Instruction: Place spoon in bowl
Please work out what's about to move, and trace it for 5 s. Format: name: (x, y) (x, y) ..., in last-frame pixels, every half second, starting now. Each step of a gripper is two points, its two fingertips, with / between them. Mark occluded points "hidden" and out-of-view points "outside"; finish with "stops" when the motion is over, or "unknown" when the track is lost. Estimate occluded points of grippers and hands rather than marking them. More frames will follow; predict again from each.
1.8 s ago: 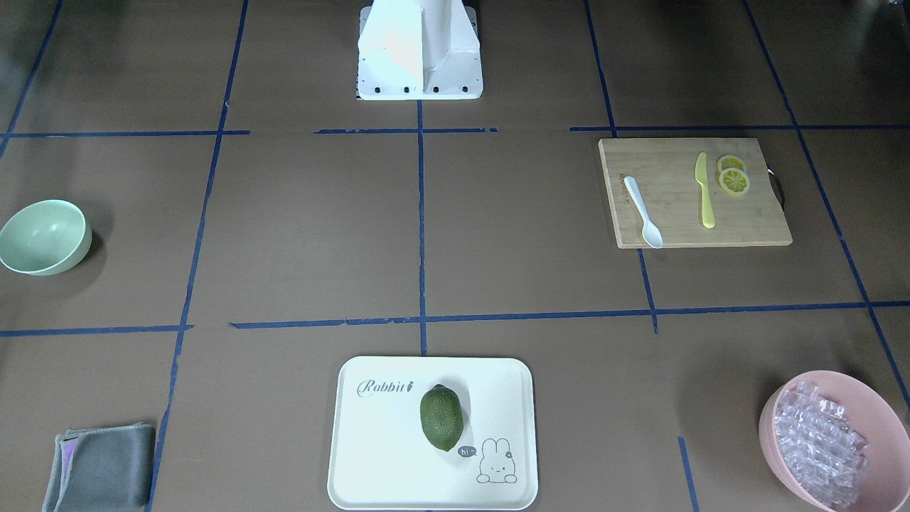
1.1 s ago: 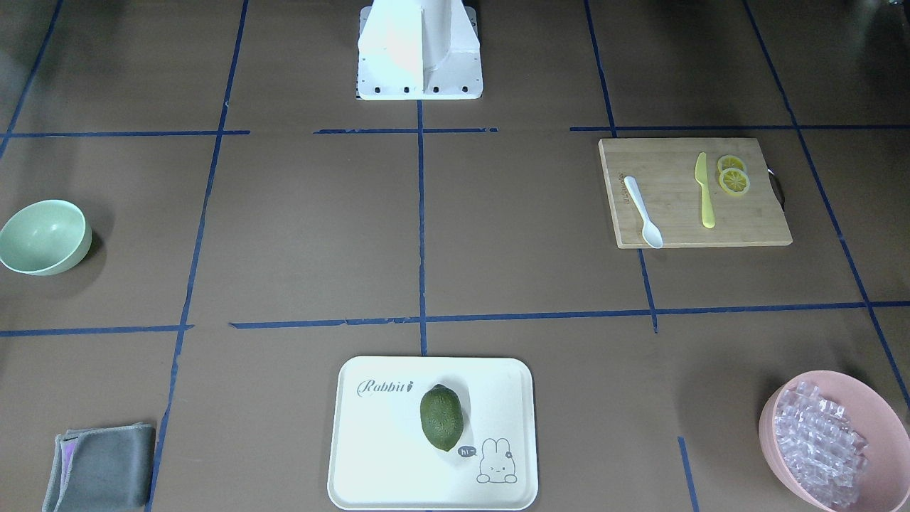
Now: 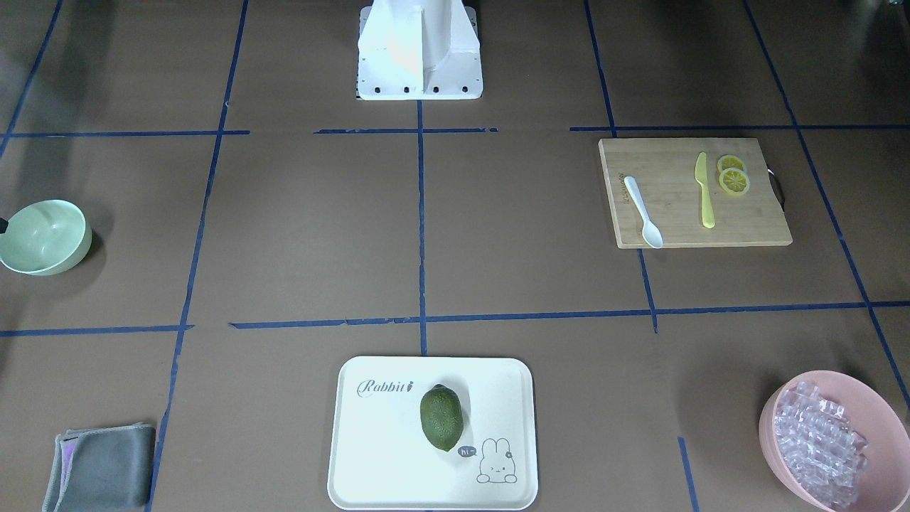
mint green bowl: (44, 238) (44, 238) (49, 238) (121, 240) (213, 244) (305, 247) (379, 232) (429, 222) stops
robot's right gripper: outside (18, 224)/outside (16, 232)/outside (20, 231)/(18, 231) (108, 238)/(106, 239) (264, 236)/(262, 235) (379, 207)/(377, 207) (395, 207)/(392, 207) (400, 213)/(376, 208) (336, 237)/(282, 229) (133, 267)/(66, 270)

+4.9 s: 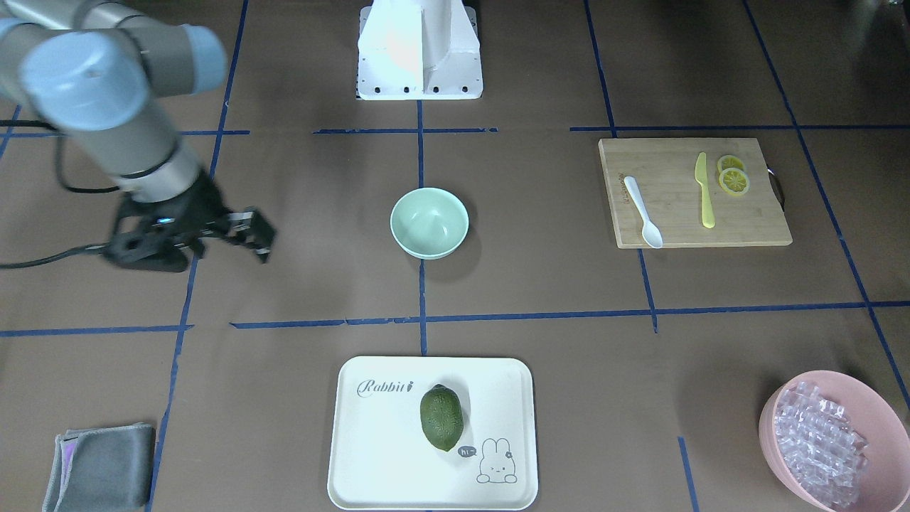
white plastic spoon: (644, 213) (644, 213) (644, 213) (644, 213) (644, 213) (644, 213) (644, 213) (644, 213) (628, 212) (594, 208) (560, 204)
robot's left gripper: outside outside outside/(907, 175) (829, 171)/(776, 169) (730, 169)/(681, 173) (685, 193)/(640, 198) (667, 211)/(623, 215) (663, 211)/(624, 216) (645, 215)/(637, 216) (640, 212)/(633, 213) (583, 208)/(576, 207)
robot's right gripper: (196, 261)/(132, 261) outside outside outside stops

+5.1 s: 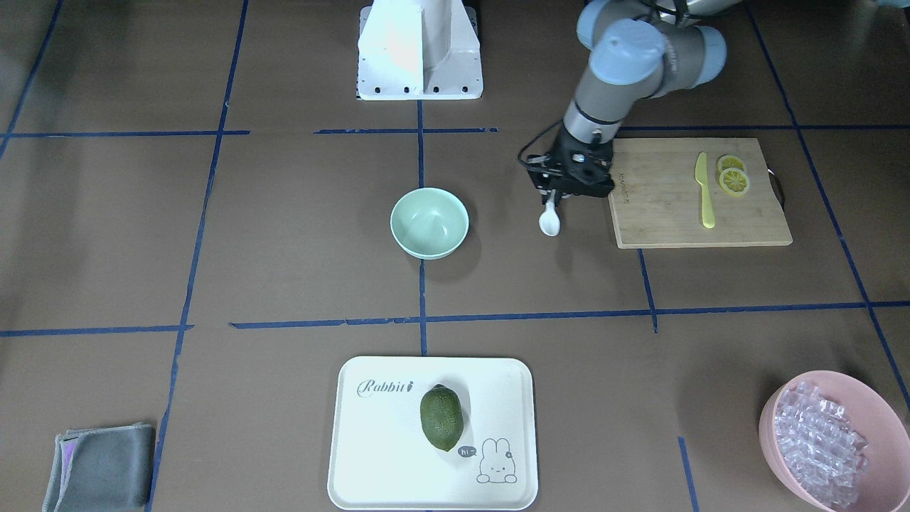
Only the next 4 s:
white plastic spoon: (550, 203) (508, 206) (465, 208) (432, 210) stops
robot's left gripper: (555, 204)/(547, 203) (469, 187)/(461, 185) (434, 200)/(426, 197) (451, 205)/(413, 194) (523, 211)/(472, 196) (663, 215)/(609, 200) (863, 201)/(803, 186) outside outside

